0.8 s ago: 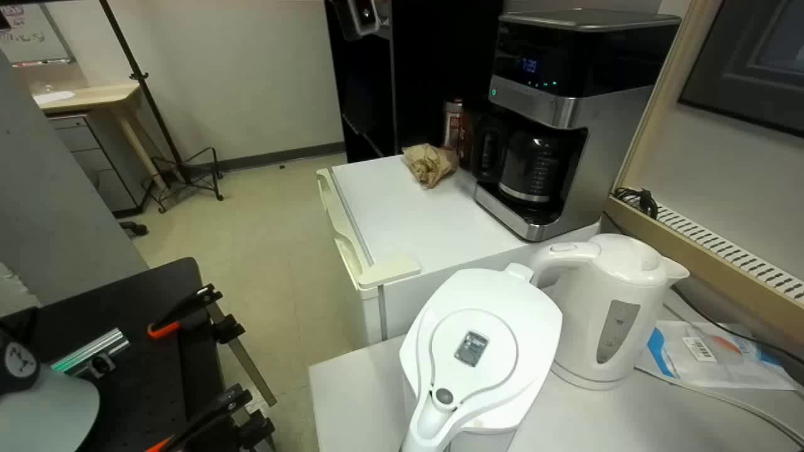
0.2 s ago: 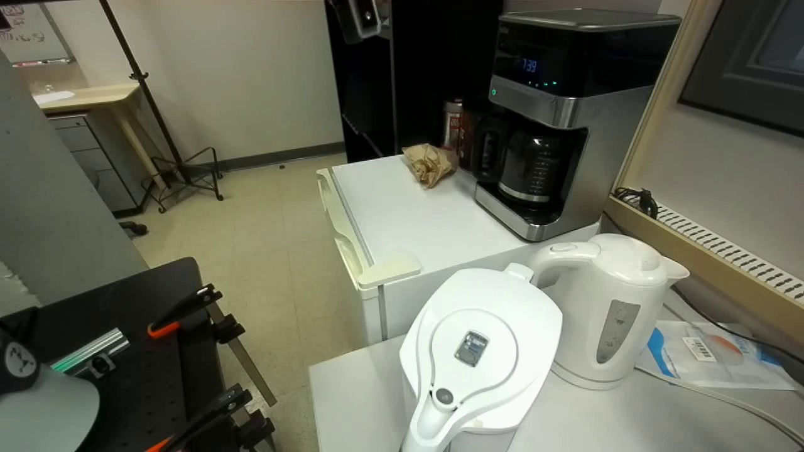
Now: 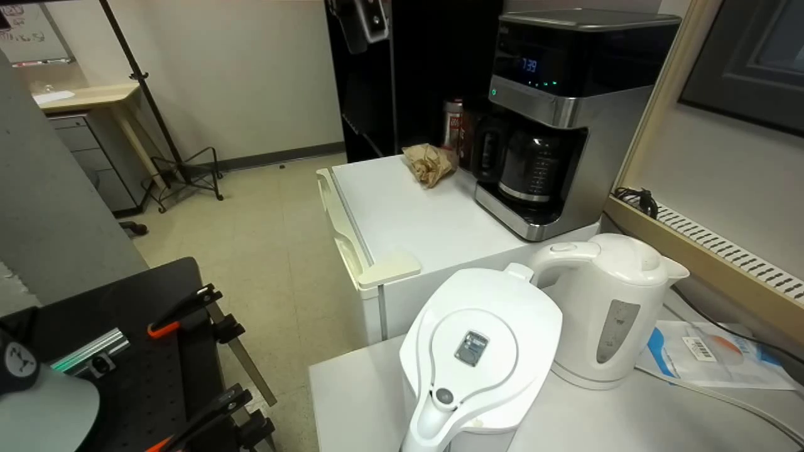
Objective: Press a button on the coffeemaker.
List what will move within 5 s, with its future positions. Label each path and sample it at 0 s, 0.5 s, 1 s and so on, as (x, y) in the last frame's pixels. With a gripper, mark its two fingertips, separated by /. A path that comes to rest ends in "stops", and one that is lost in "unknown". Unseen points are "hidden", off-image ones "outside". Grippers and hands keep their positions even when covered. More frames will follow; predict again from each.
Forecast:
robot gripper: (379, 39)/(358, 51) (430, 55)/(411, 69) (477, 71)/(463, 82) (510, 84)/(502, 90) (526, 95)/(520, 99) (539, 98)/(534, 101) (540, 98)/(534, 102) (538, 98)/(532, 102) (535, 98)/(529, 102) (519, 83)/(513, 87) (501, 79)/(496, 84)

